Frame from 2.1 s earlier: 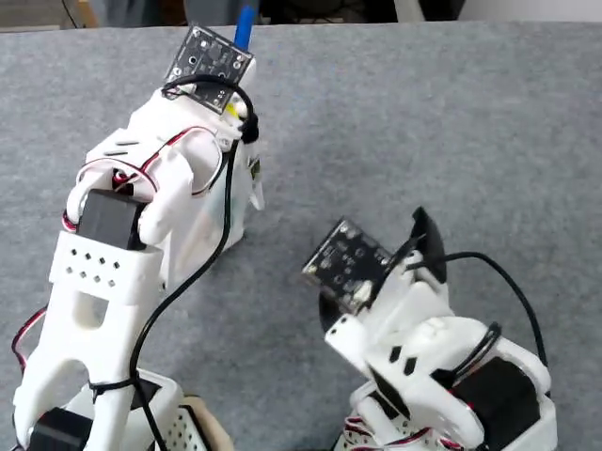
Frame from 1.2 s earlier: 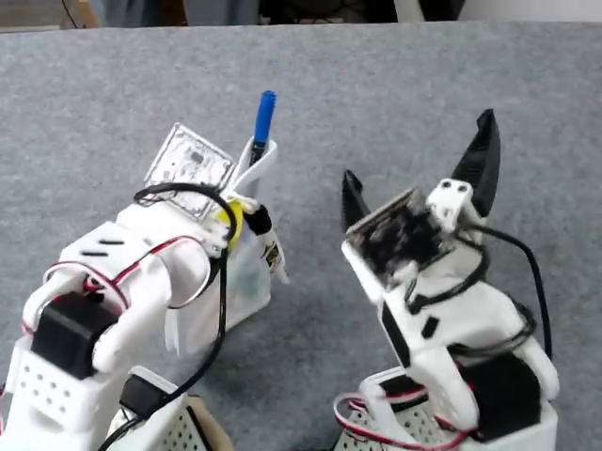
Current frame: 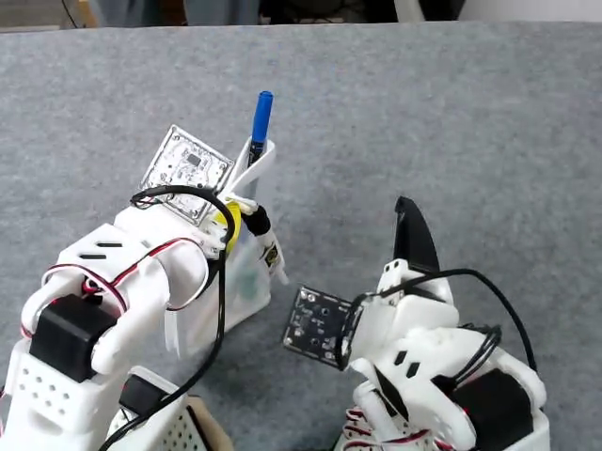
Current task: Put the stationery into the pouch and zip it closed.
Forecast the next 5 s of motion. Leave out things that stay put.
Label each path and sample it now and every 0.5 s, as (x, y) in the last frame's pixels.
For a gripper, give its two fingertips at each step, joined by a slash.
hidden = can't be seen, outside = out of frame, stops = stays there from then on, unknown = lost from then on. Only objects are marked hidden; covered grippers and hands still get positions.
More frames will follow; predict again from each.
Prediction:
translucent zipper pouch: (221, 256) (221, 256) (221, 256) (228, 258) (235, 261) (235, 261) (235, 261) (235, 261) (234, 260) (232, 257) (230, 256)
blue pen: (252, 172) (252, 172) (252, 172) (263, 183) (275, 195) (275, 195) (275, 195) (271, 203) hidden hidden hidden
left gripper: (228, 198)/(236, 203) (228, 198)/(236, 203) (228, 198)/(236, 203) (237, 215)/(245, 221) (245, 232)/(255, 240) (245, 232)/(255, 240) (245, 232)/(255, 240) (246, 233)/(255, 240) (245, 230)/(255, 237) (244, 224)/(253, 231) (243, 221)/(252, 227)
right gripper: (339, 310)/(403, 197) (337, 312)/(403, 198) (342, 251)/(436, 166) (342, 180)/(458, 131) (310, 160)/(417, 119) (314, 139)/(414, 105) (321, 107)/(418, 84) (296, 128)/(386, 95) (285, 175)/(372, 131) (288, 220)/(376, 168) (294, 268)/(396, 204)

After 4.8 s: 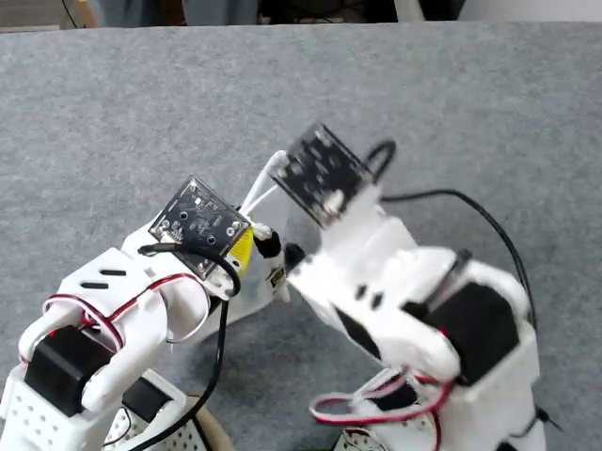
translucent zipper pouch: (230, 256) (230, 255) (230, 255) (228, 253) (228, 253) (227, 253) (230, 258) (231, 267) (222, 282) (200, 304) (209, 310)
blue pen: hidden hidden hidden hidden hidden hidden (230, 276) hidden hidden (196, 315) (204, 316)
left gripper: (243, 221)/(252, 227) (243, 220)/(252, 227) (243, 218)/(252, 225) (239, 215)/(248, 222) (238, 216)/(247, 223) (237, 216)/(246, 223) (243, 223)/(253, 229) (248, 235)/(258, 242) (240, 258)/(250, 265) (201, 271)/(214, 279) (220, 279)/(233, 289)
right gripper: (290, 246)/(378, 191) (292, 286)/(412, 216) (266, 265)/(409, 212) (259, 243)/(304, 206) (254, 230)/(278, 212) (251, 234)/(268, 222) (270, 214)/(286, 204) (294, 205)/(312, 194) (327, 204)/(341, 193) (414, 202)/(423, 198) (378, 224)/(388, 219)

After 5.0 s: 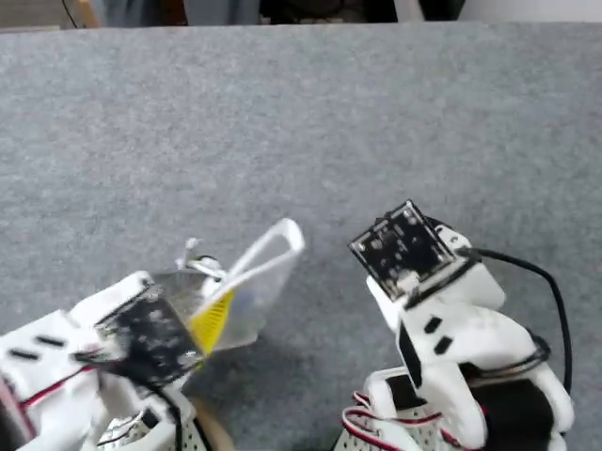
translucent zipper pouch: (209, 310) (240, 329) (236, 262) (220, 211) (230, 268) (234, 294) (231, 288) stops
blue pen: (204, 316) hidden hidden hidden (209, 284) (205, 279) stops
left gripper: (220, 279)/(233, 289) (280, 307)/(284, 325) (284, 227)/(290, 240) (275, 166)/(283, 177) (276, 277)/(281, 290) (277, 337)/(281, 351) (274, 331)/(277, 345) (272, 328)/(276, 342) stops
right gripper: (378, 224)/(388, 219) (379, 226)/(388, 222) (374, 193)/(384, 189) (373, 194)/(381, 191) (370, 189)/(382, 186) (317, 211)/(336, 203) (267, 233)/(296, 222) (253, 232)/(285, 222) (248, 242)/(281, 230) (251, 248)/(280, 236) (250, 247)/(274, 239)

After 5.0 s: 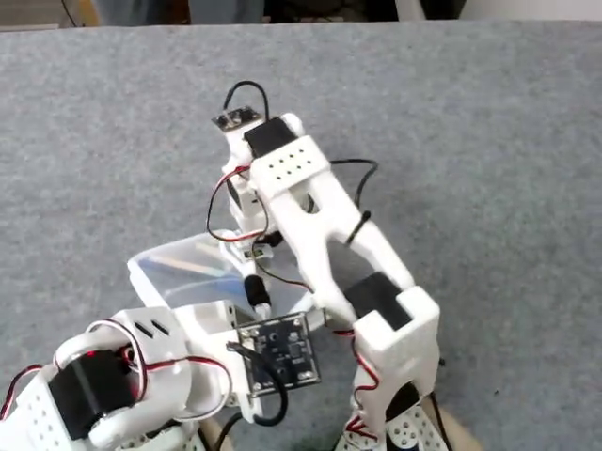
translucent zipper pouch: (231, 288) (231, 288) (231, 288) (235, 288) (234, 288) (233, 283) (234, 277) (237, 273) (242, 272) (250, 277) (262, 277)
blue pen: (203, 276) (203, 276) (203, 276) (206, 274) (206, 273) (207, 271) (208, 264) (211, 263) (215, 263) hidden hidden
left gripper: (271, 325)/(275, 339) (271, 325)/(275, 339) (271, 325)/(275, 339) (276, 332)/(279, 346) (274, 328)/(277, 342) (269, 309)/(274, 323) (262, 280)/(269, 293) (274, 281)/(280, 294) (282, 278)/(288, 291) (270, 276)/(276, 289) (270, 276)/(277, 290)
right gripper: (250, 247)/(274, 239) (248, 233)/(277, 222) (229, 257)/(260, 239) (240, 259)/(263, 245) (273, 247)/(284, 241) (321, 212)/(330, 210) (392, 207)/(402, 207) (449, 229)/(457, 232) (464, 224)/(472, 227) (534, 225)/(540, 229) (565, 232)/(571, 237)

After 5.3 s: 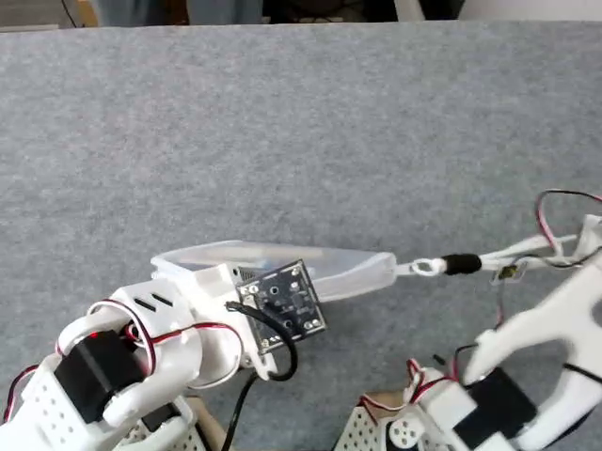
translucent zipper pouch: (274, 275) (287, 265) (330, 238) (363, 209) stops
blue pen: hidden (268, 257) hidden (386, 233) (387, 224) stops
left gripper: (273, 278)/(279, 291) (262, 256)/(270, 273) (222, 222)/(249, 257) (191, 195)/(253, 247) (156, 205)/(186, 224) (147, 227)/(170, 240) (137, 250)/(154, 257) (128, 272)/(138, 273) (126, 274)/(137, 275) (125, 276)/(135, 277) (123, 278)/(134, 279)
right gripper: (583, 242)/(590, 247) (594, 247)/(600, 252) (585, 235)/(595, 242) (563, 190)/(595, 216) (503, 202)/(555, 216) (478, 233)/(520, 243) (454, 265)/(485, 271) (429, 296)/(450, 298) (429, 299)/(446, 301) (428, 303)/(443, 304) (428, 306)/(440, 307)

